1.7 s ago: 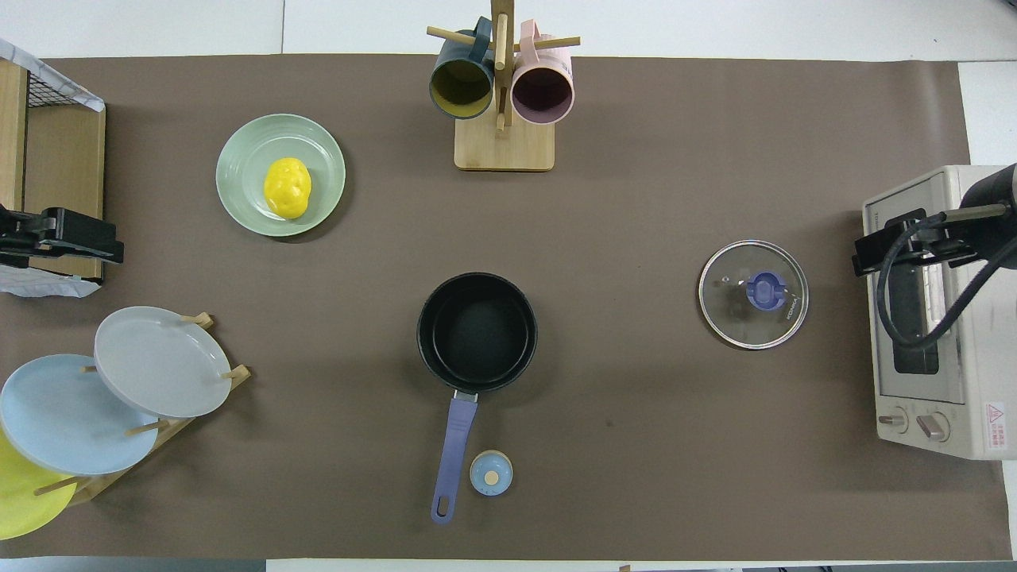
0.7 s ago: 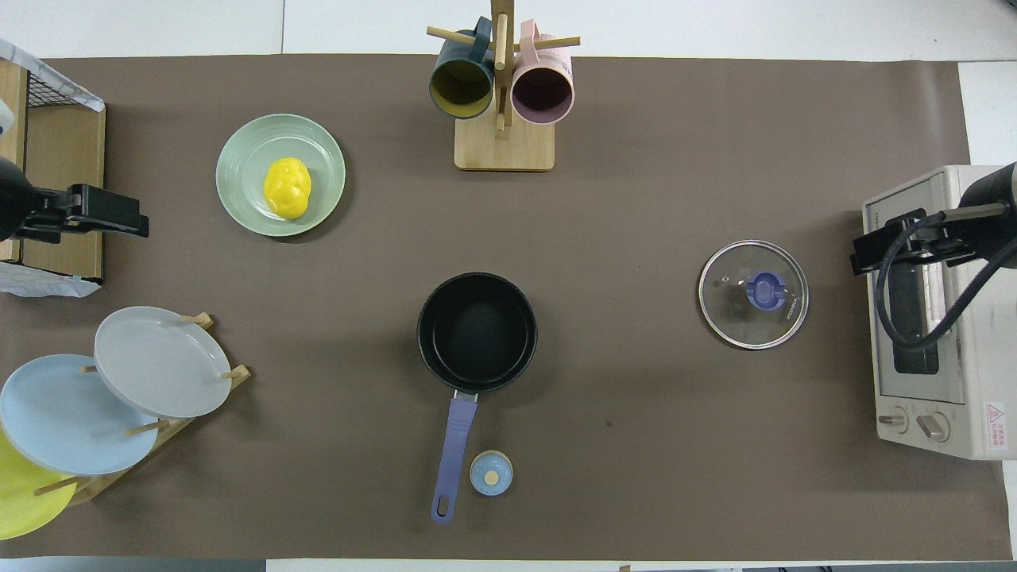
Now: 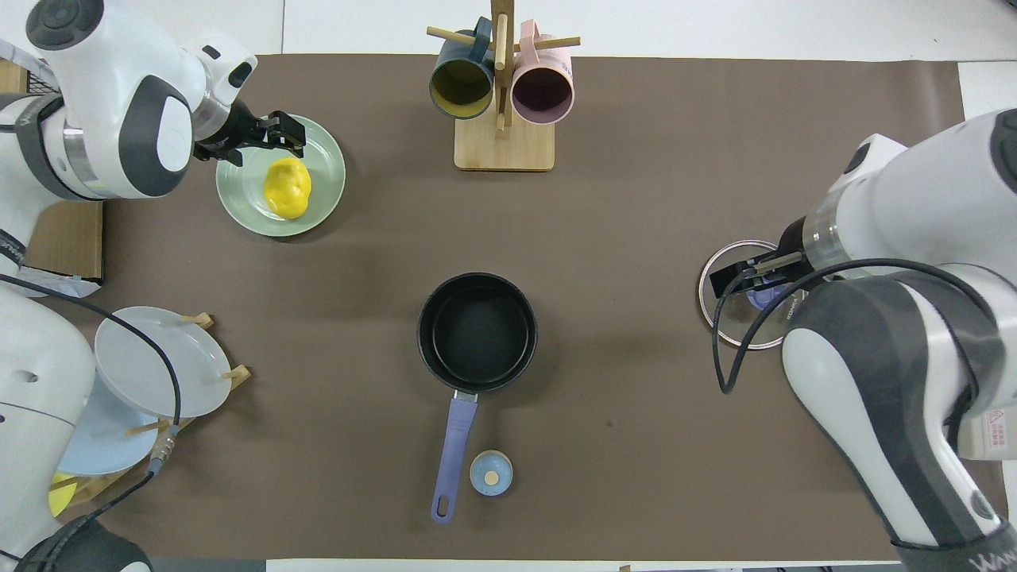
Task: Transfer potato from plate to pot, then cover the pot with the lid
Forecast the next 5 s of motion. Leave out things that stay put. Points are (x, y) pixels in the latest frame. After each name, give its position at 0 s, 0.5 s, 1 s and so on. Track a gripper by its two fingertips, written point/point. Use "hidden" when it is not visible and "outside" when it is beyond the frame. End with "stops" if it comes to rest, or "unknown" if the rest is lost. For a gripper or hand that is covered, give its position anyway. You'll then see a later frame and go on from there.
yellow potato: (288, 188) (288, 188) (288, 188) (292, 191) (350, 244) (407, 296) (455, 340) (474, 357) hidden hidden hidden
glass lid with blue knob: (753, 294) (753, 294) (753, 294) (753, 294) (753, 294) (753, 294) (753, 294) (753, 293) (747, 289) (733, 283) (711, 283)
robot's left gripper: (297, 149)/(240, 157) (309, 162)/(254, 168) (313, 174)/(259, 181) (306, 181)/(268, 186) (276, 156)/(231, 164) (412, 262)/(362, 272) (483, 338)/(438, 342) (499, 348)/(457, 350) (501, 350)/(460, 350) stops
robot's right gripper: (790, 268)/(721, 286) (748, 261)/(691, 282) (773, 259)/(720, 285) (784, 269)/(730, 292) (790, 280)/(738, 300) (786, 284)/(738, 302) (785, 282)/(737, 300) (778, 285)/(741, 298) (774, 283)/(737, 298) (763, 267)/(725, 285) (736, 269)/(697, 288)

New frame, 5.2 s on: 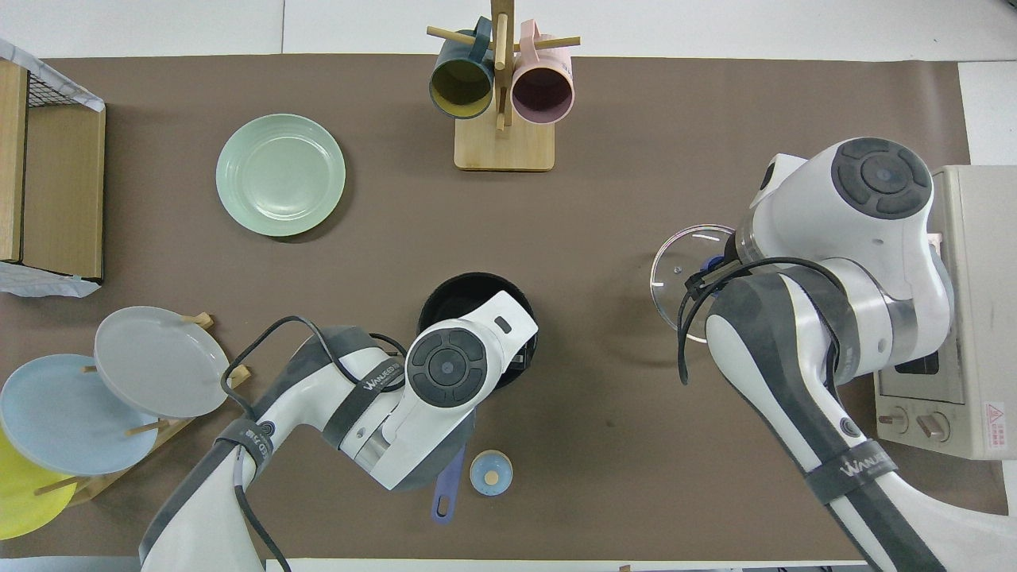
glass lid with blue knob: (710, 284) (707, 286) (626, 295) (517, 326) (479, 333) stops
robot's left gripper: (507, 352)/(450, 350) (466, 306)/(400, 309) (292, 258)/(209, 266) (155, 239)/(70, 247) (120, 258)/(28, 268) (125, 254)/(34, 263) (140, 249)/(53, 258) (145, 252)/(58, 260) stops
robot's right gripper: (737, 269)/(698, 288) (735, 271)/(696, 290) (652, 284)/(608, 299) (505, 337)/(458, 346) (488, 335)/(443, 343) (494, 338)/(449, 347) (494, 338)/(450, 346) (494, 336)/(450, 344) (493, 331)/(449, 339) stops

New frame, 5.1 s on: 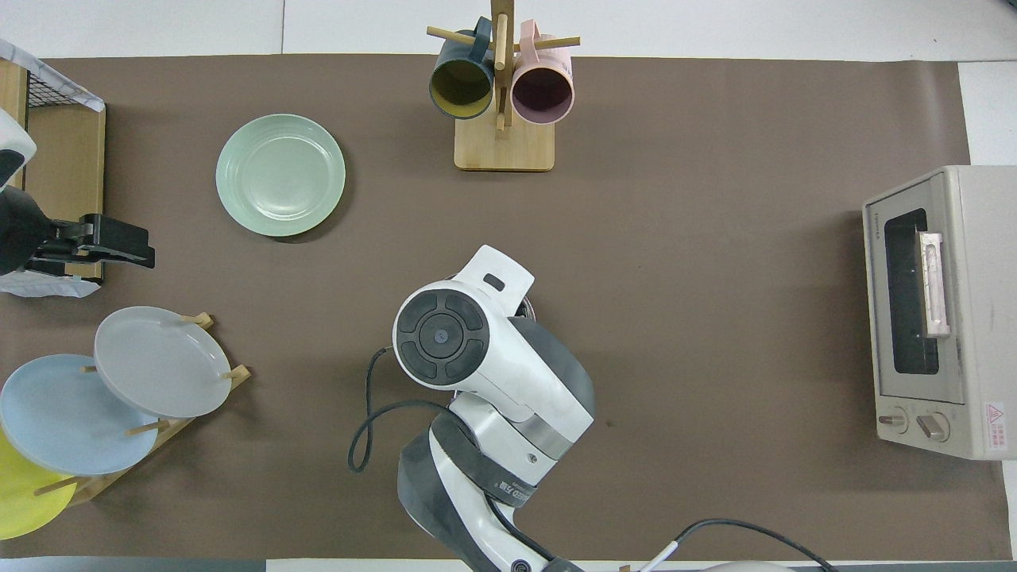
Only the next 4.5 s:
robot's right gripper: (500, 322)/(442, 334) (510, 306)/(442, 317) (621, 271)/(541, 280) (871, 254)/(774, 262) (919, 252)/(823, 261) (955, 257)/(860, 262) (957, 256)/(863, 264) stops

